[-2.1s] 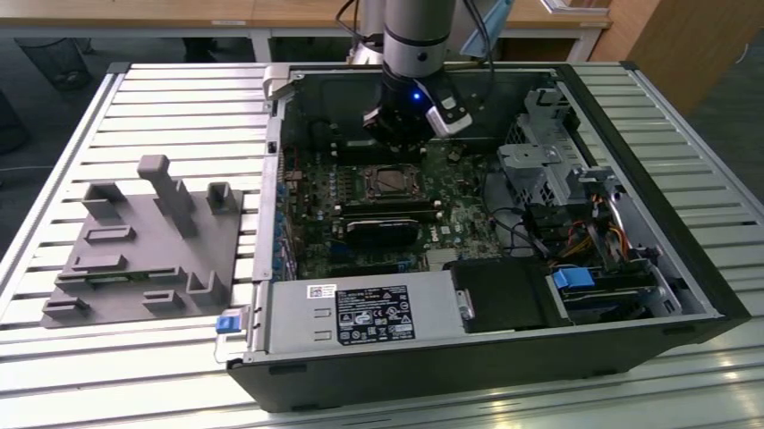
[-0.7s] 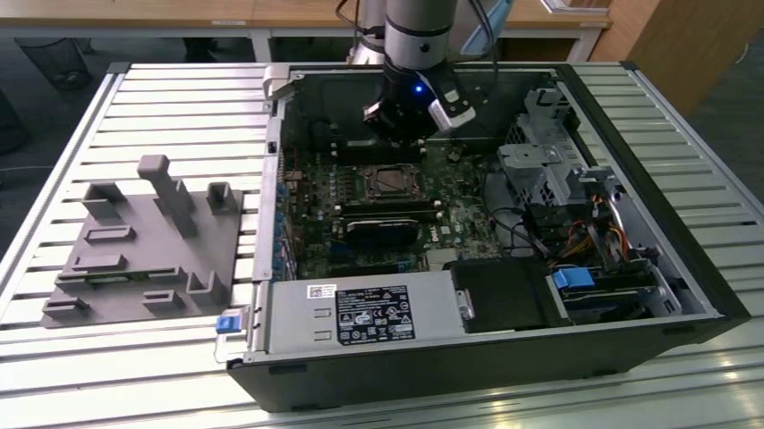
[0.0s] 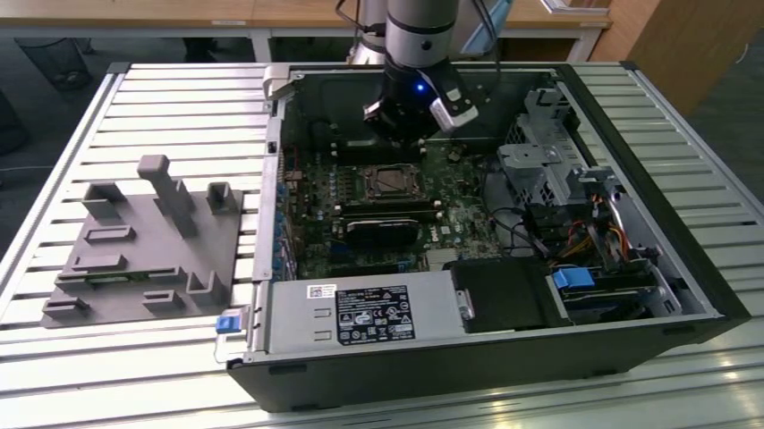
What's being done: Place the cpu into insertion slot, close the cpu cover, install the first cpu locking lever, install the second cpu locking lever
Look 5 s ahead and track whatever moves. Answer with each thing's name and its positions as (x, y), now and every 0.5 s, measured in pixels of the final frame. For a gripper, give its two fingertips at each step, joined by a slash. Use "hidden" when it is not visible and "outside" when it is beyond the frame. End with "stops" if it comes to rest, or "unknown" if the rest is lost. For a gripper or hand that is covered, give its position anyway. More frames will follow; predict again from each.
gripper: (403, 162)/(403, 162) (405, 170)/(404, 170) (406, 176)/(405, 176) (407, 180)/(406, 180) (408, 186)/(407, 186) (409, 191)/(408, 191) (404, 195)/(403, 195) (388, 200)/(387, 200) (386, 201)/(386, 201) (383, 202)/(382, 202) (379, 203)/(378, 203)

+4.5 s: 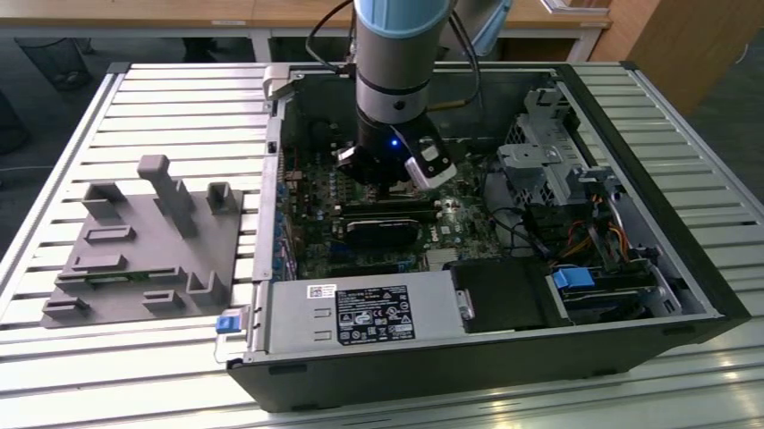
gripper: (383, 202)/(382, 202) (379, 203)/(378, 203) (377, 204)/(377, 204) (375, 209)/(375, 209) (373, 209)/(372, 209) (372, 208)/(371, 208) (371, 207)/(370, 207) stops

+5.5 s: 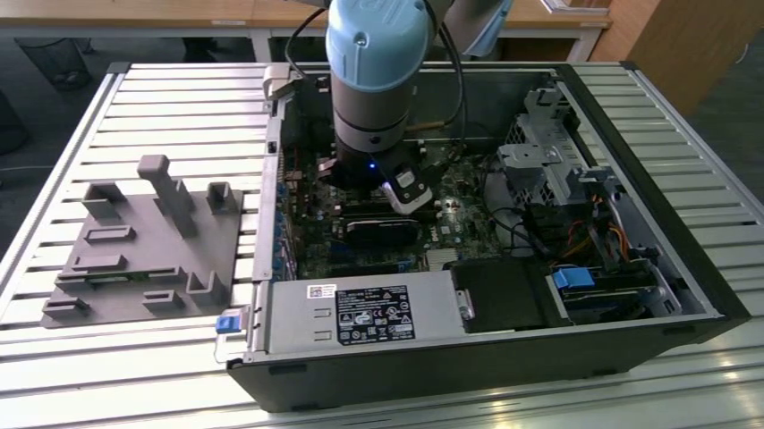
gripper: (366, 201)/(366, 201) (366, 201)/(366, 201) (366, 201)/(366, 201) (366, 201)/(366, 201) (366, 200)/(366, 200) (366, 195)/(366, 195) (366, 190)/(366, 190) (366, 184)/(366, 184) (369, 182)/(369, 182) (377, 181)/(377, 181) (384, 180)/(383, 180)

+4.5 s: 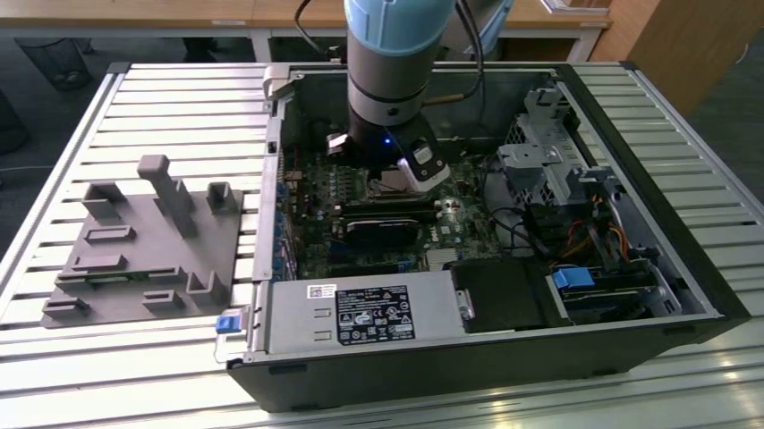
gripper: (377, 181)/(377, 181) (384, 180)/(383, 180) (388, 181)/(387, 181) (391, 183)/(390, 183) (391, 186)/(391, 187) (390, 189)/(389, 189) (383, 193)/(383, 193) (378, 197)/(377, 197) (377, 201)/(376, 201) (374, 203)/(373, 203) (371, 204)/(370, 204)

